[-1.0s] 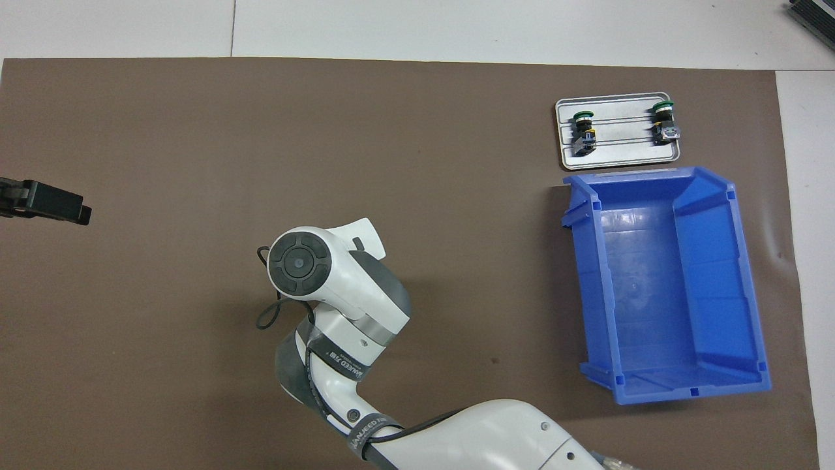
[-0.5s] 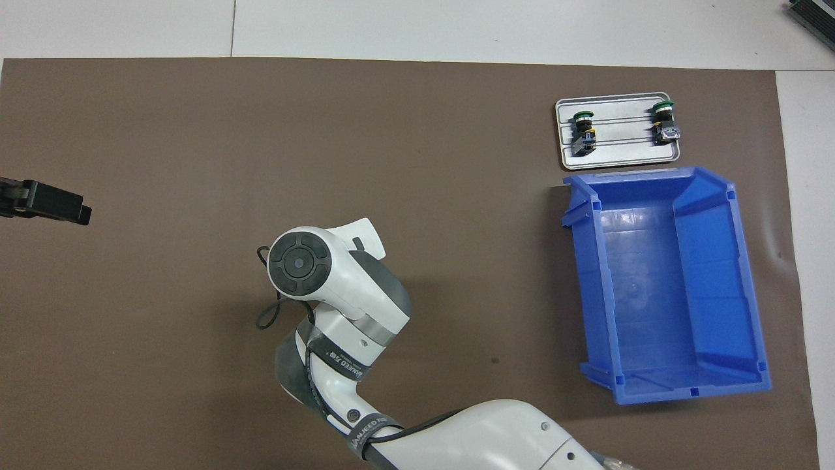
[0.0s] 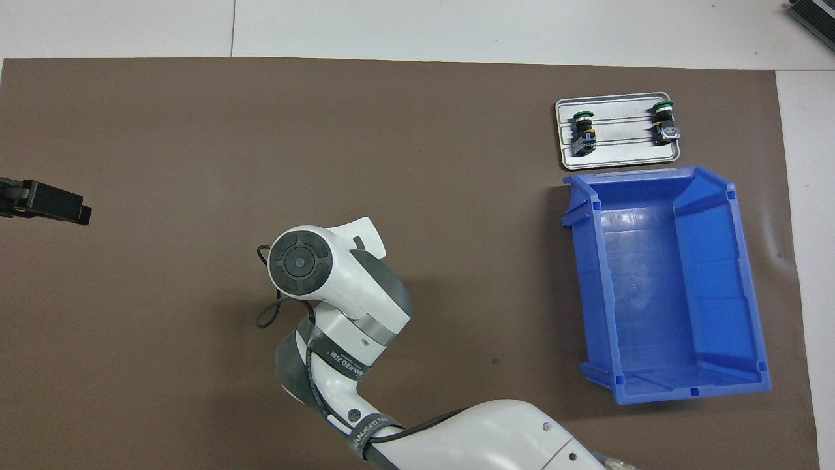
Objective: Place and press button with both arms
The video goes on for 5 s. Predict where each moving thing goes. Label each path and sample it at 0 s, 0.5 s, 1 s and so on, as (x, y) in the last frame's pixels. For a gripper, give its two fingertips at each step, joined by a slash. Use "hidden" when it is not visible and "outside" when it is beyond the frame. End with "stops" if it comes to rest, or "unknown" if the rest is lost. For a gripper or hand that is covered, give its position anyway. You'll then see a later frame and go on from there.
green push button: hidden hidden hidden hidden (647, 214) hidden hidden hidden hidden (637, 232) (637, 232)
robot's right gripper: (351, 263)/(331, 256) (364, 245)/(344, 238) (457, 190)/(433, 181) (616, 157)/(589, 149) (682, 190)/(659, 182) (654, 220)/(633, 213) (646, 234)/(627, 227) (650, 236)/(623, 226) (670, 233)/(629, 220) (723, 219)/(672, 204) (777, 235)/(712, 221)

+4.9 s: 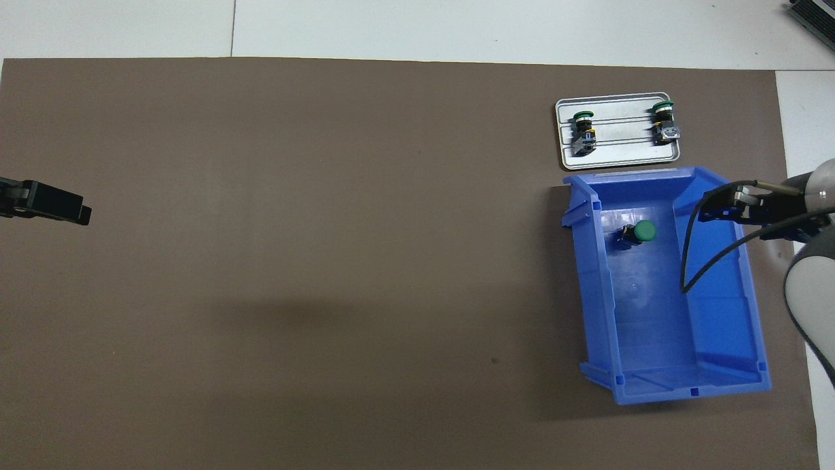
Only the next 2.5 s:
robot's right gripper: (763, 231)/(704, 215) (831, 243)/(755, 236) outside/(796, 230) (819, 211)/(751, 211) (781, 206)/(718, 204) (782, 209)/(718, 205)

